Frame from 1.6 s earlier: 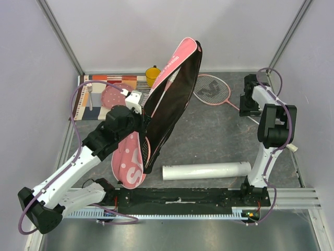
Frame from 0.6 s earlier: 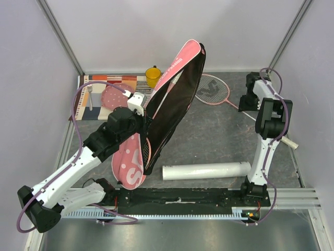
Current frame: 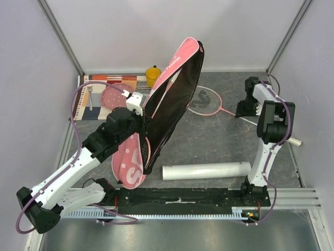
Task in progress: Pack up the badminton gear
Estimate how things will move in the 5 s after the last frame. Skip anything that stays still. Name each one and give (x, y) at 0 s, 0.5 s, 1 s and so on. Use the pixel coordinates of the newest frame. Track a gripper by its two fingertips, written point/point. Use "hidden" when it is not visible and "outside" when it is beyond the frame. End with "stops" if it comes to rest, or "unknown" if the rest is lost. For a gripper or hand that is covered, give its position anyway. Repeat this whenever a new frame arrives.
pink racket bag: (156, 114) (147, 109) (139, 105) (133, 101) (134, 101) (136, 102) (137, 102) (141, 108) (146, 115) stops
pink racket with cream grip: (242, 118) (238, 115) (234, 114) (226, 122) (218, 115) (219, 116) (220, 116) (221, 105) (221, 95) (206, 93) (192, 94)
pink racket with grey-white grip: (152, 118) (143, 115) (134, 111) (129, 107) (130, 107) (131, 108) (131, 108) (137, 113) (143, 118) stops
robot's left gripper: (151, 118)/(151, 118) (145, 115)/(145, 115) (134, 112)/(134, 112) (129, 110)/(129, 110) (129, 110)/(129, 110) (131, 111)/(131, 111) (131, 111)/(131, 111) (138, 112)/(138, 112) (144, 116)/(144, 116) stops
robot's right gripper: (237, 116)/(237, 117) (242, 110)/(242, 111) (237, 113)/(238, 114) (234, 116)/(234, 117) (226, 109)/(226, 109) (225, 111)/(229, 114) (226, 113)/(226, 113) (230, 95)/(230, 95) (227, 90)/(227, 90) (211, 90)/(211, 90) (196, 89)/(196, 89)

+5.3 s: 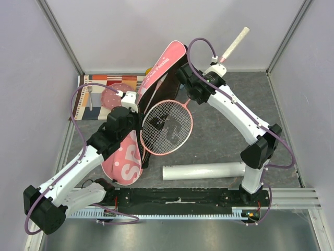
pink racket bag: (146, 114) (146, 112) (146, 113) (152, 113) (156, 116) (161, 117) (162, 118) (163, 117) (163, 117) (164, 119) (160, 123)
pink racket with cream grip: (194, 93) (202, 76) (187, 91) (180, 93) (172, 105) (167, 111) (167, 111) (168, 109) (168, 109) (169, 111) (166, 116)
pink racket with grey-white grip: (143, 117) (143, 115) (144, 117) (150, 116) (156, 117) (161, 115) (161, 115) (163, 113) (163, 113) (164, 115) (160, 120)
robot's left gripper: (144, 115)/(144, 115) (144, 114)/(144, 114) (145, 114)/(145, 114) (151, 114)/(151, 114) (158, 114)/(158, 114) (157, 114)/(157, 114) (156, 114)/(156, 114) (157, 115)/(157, 115) (157, 114)/(157, 114) (158, 116)/(158, 116) (157, 121)/(157, 121)
robot's right gripper: (199, 90)/(199, 90) (203, 76)/(203, 76) (187, 90)/(187, 90) (175, 95)/(175, 95) (166, 106)/(166, 106) (160, 120)/(172, 121) (180, 88)/(190, 89) (185, 90)/(193, 93) (189, 81)/(197, 84) (188, 79)/(189, 80) (180, 87)/(181, 87)

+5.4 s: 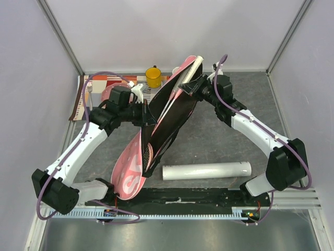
pink racket bag: (157, 127) (157, 131) (158, 131) (161, 119) (162, 116) (163, 117) (158, 122) (153, 128) (154, 127) (156, 126) (162, 125)
pink racket with cream grip: (162, 119) (161, 123) (164, 124) (170, 116) (168, 110) (170, 113) (162, 118) (158, 123) (159, 122) (161, 121) hidden
pink racket with grey-white grip: (157, 124) (156, 128) (158, 129) (161, 119) (162, 113) (163, 117) (159, 120) (155, 125) hidden hidden hidden
robot's left gripper: (157, 122)/(157, 122) (158, 122)/(158, 122) (159, 129)/(159, 129) (157, 115)/(157, 115) (156, 113)/(156, 113) (156, 115)/(156, 115) (149, 116)/(154, 117) (165, 91)/(178, 98) (181, 84)/(191, 92) (183, 84)/(186, 86) (172, 84)/(187, 93)
robot's right gripper: (180, 88)/(181, 89) (183, 90)/(184, 91) (176, 96)/(178, 98) (196, 91)/(204, 93) (211, 88)/(220, 88) (200, 83)/(208, 83) (200, 74)/(200, 74) (194, 79)/(194, 79) (195, 78)/(195, 78) (198, 79)/(198, 79) (208, 78)/(208, 78)

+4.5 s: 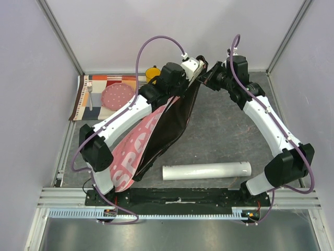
pink racket bag: (156, 126) (163, 125) (169, 124) (175, 123) (178, 122) (178, 121) (179, 120) (180, 120) (181, 120) (187, 139) (186, 137)
pink racket with cream grip: (161, 121) hidden hidden hidden hidden hidden hidden hidden (184, 120) (189, 139) hidden
robot's left gripper: (184, 84)/(186, 86) (170, 86)/(186, 96) (145, 123)/(158, 134) (150, 140)/(161, 156) (169, 130)/(180, 145) (172, 130)/(182, 144) (174, 132)/(184, 146) (172, 130)/(180, 141) (177, 132)/(177, 133) (175, 141)/(176, 142) (181, 138)/(181, 138)
robot's right gripper: (198, 79)/(198, 79) (210, 78)/(210, 78) (219, 82)/(219, 82) (226, 82)/(226, 82) (227, 83)/(227, 83) (229, 83)/(229, 83) (229, 82)/(229, 82) (230, 81)/(230, 81) (226, 74)/(231, 90) (223, 98)/(236, 107) (218, 116)/(229, 130)

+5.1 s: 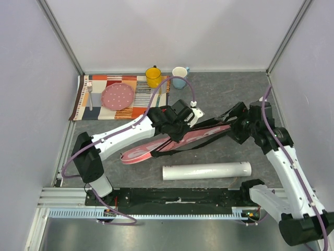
pink racket bag: (185, 137) (189, 135) (191, 133) (190, 129) (189, 125) stops
pink racket with cream grip: hidden hidden (193, 132) hidden hidden hidden (189, 122) stops
robot's left gripper: (181, 138)/(181, 139) (182, 138)/(182, 138) (183, 130)/(190, 137) (153, 130)/(163, 147) (158, 141)/(163, 159) (160, 144)/(160, 145) (159, 142)/(159, 144) (159, 144)/(160, 146) stops
robot's right gripper: (216, 118)/(226, 133) (201, 118)/(209, 133) (202, 125)/(203, 125) (205, 122)/(205, 122) (205, 116)/(205, 116) (200, 102)/(206, 117) (214, 104)/(229, 112) (203, 129)/(211, 140) (203, 128)/(203, 128) (202, 83)/(202, 83) (190, 83)/(203, 86)

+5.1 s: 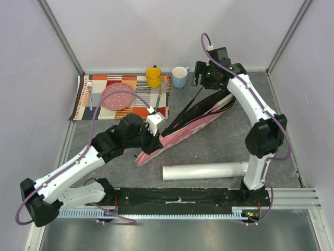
robot's right gripper: (192, 84)/(206, 87) (209, 99)/(221, 100) (188, 120)/(199, 116) (224, 101)/(235, 105) (236, 103)/(239, 113) (237, 94)/(236, 102) (237, 85)/(237, 94) (225, 80)/(224, 88) (209, 83)/(206, 89) (211, 108)/(211, 108) (208, 127)/(208, 127)

